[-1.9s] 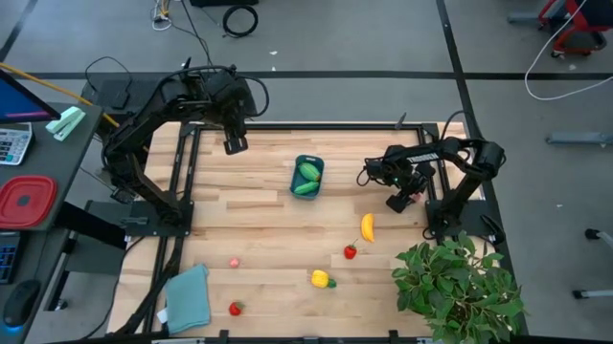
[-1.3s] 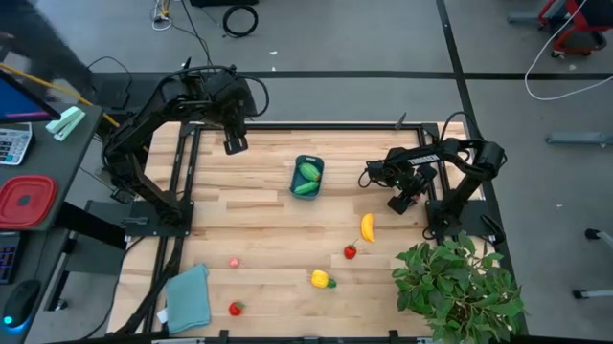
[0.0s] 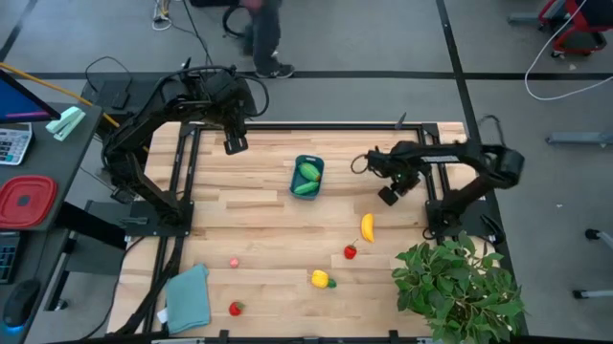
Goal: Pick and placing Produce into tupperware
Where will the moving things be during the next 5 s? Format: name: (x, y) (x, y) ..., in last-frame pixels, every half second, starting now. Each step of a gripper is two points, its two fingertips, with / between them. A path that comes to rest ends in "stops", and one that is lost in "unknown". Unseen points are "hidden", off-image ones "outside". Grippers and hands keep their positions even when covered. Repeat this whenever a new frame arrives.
small pink radish: hidden hidden hidden (311, 182) hidden (309, 194) stops
robot's left gripper: (244, 115)/(247, 127) (244, 115)/(247, 127) (244, 115)/(247, 127) (244, 115)/(247, 127) (244, 115)/(247, 127) (247, 140)/(250, 151) (220, 196)/(224, 206) (214, 234)/(216, 245) (228, 248)/(229, 259) (228, 253)/(229, 264) (233, 259)/(234, 269)
robot's right gripper: (405, 191)/(407, 189) (365, 157)/(368, 156) (311, 177)/(313, 175) (309, 186)/(312, 182) (308, 185)/(313, 178) (321, 167)/(325, 159) (347, 172)/(352, 163) (349, 170)/(355, 162) (349, 170)/(355, 162) (350, 168)/(356, 160) (351, 165)/(358, 157)

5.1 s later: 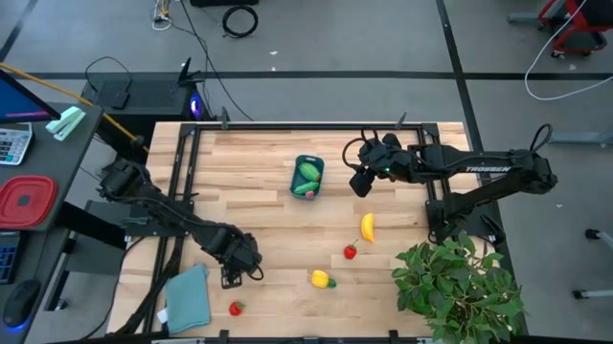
robot's left gripper: (233, 257)/(234, 268) (229, 257)/(231, 267) (231, 255)/(232, 265) (234, 253)/(234, 264) (234, 252)/(235, 263) (234, 252)/(234, 263) (237, 251)/(237, 252) (285, 199)/(285, 200) (305, 172)/(305, 174) (303, 179)/(304, 184) (304, 182)/(304, 194)

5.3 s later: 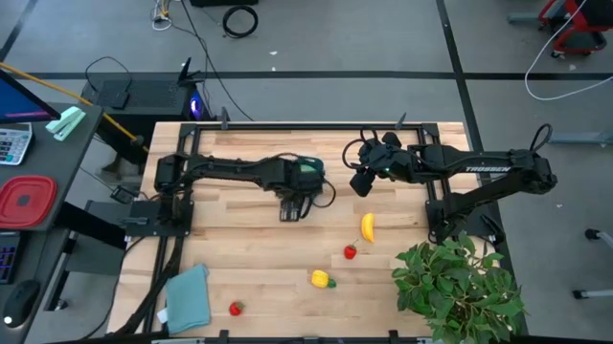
robot's left gripper: (293, 192)/(293, 203) (251, 250)/(250, 259) (240, 261)/(241, 272) (242, 263)/(243, 274) (242, 283)/(244, 294) (249, 299)/(251, 310) (252, 302)/(255, 314) stops
robot's right gripper: (351, 164)/(358, 155) (353, 165)/(360, 157) (360, 176)/(367, 170) (354, 188)/(361, 182) (374, 214)/(382, 210) (376, 224)/(383, 220) (371, 209)/(379, 205) (370, 216)/(381, 212) (365, 228)/(378, 224) (359, 233)/(372, 229) (359, 231)/(372, 227)

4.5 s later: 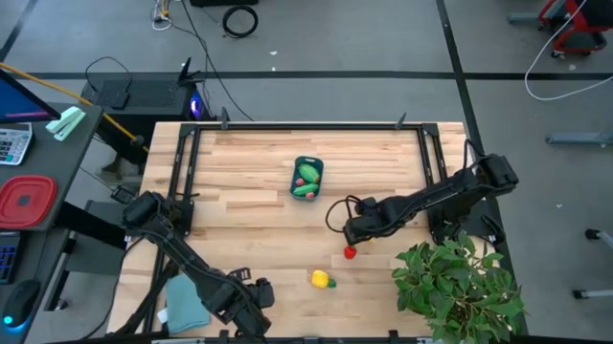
yellow banana: (367, 227) (367, 227) (358, 218) (343, 203) (329, 187) (311, 179) (296, 186) (301, 191) (306, 195) stops
robot's left gripper: (252, 303)/(254, 315) (251, 305)/(252, 317) (251, 306)/(253, 318) (251, 306)/(253, 319) (251, 306)/(253, 319) (252, 306)/(253, 318) (258, 296)/(260, 307) (244, 275)/(249, 288) (244, 275)/(248, 288) (245, 274)/(248, 288) (232, 313)/(236, 325)
robot's right gripper: (359, 233)/(372, 229) (359, 231)/(372, 227) (360, 229)/(370, 225) (359, 226)/(365, 222) (328, 199)/(333, 195) (309, 184)/(314, 179) (299, 190)/(303, 183) (302, 194)/(306, 187) (303, 201)/(305, 191) (302, 188)/(308, 177) (319, 193)/(322, 181)

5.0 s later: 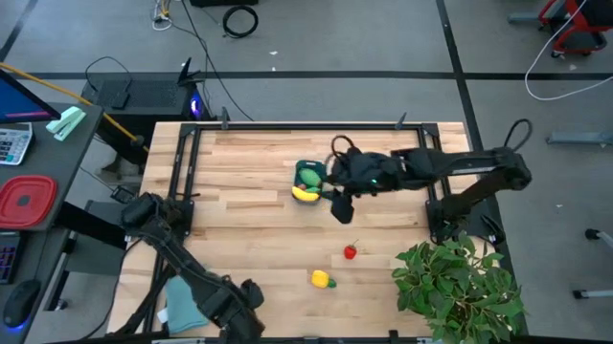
red strawberry: hidden hidden (236, 309) (236, 309) hidden hidden hidden hidden hidden hidden (300, 183)
robot's left gripper: (232, 313)/(236, 325) (226, 314)/(232, 329) (227, 303)/(232, 317) (230, 302)/(236, 317) (234, 301)/(240, 317) (234, 300)/(240, 316) (233, 303)/(238, 316) (254, 289)/(256, 303) (293, 216)/(295, 230) (313, 177)/(314, 190) (310, 167)/(314, 179)
robot's right gripper: (319, 193)/(322, 181) (322, 216)/(324, 202) (322, 212)/(325, 199) (322, 210)/(325, 197) (322, 210)/(325, 197) (322, 210)/(326, 197) (322, 210)/(326, 197) (322, 210)/(326, 197) (324, 207)/(327, 194) (354, 183)/(360, 172) (371, 177)/(377, 166)

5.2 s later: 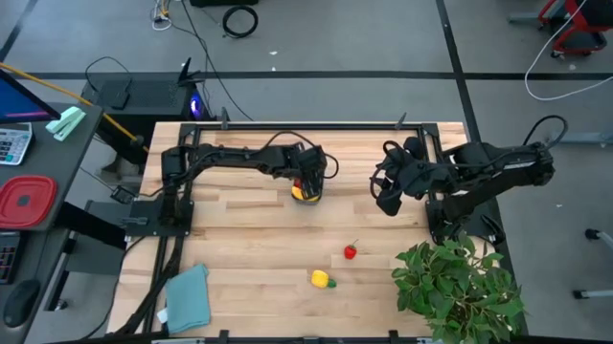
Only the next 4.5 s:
robot's left gripper: (310, 167)/(314, 178) (315, 173)/(318, 185) (322, 232)/(320, 245) (318, 272)/(312, 290) (322, 268)/(318, 285) (322, 271)/(318, 288) (325, 270)/(321, 285) (329, 249)/(326, 263) (310, 186)/(311, 201) (308, 169)/(310, 182)
robot's right gripper: (371, 177)/(377, 167) (371, 177)/(376, 166) (372, 187)/(376, 176) (375, 202)/(379, 191) stops

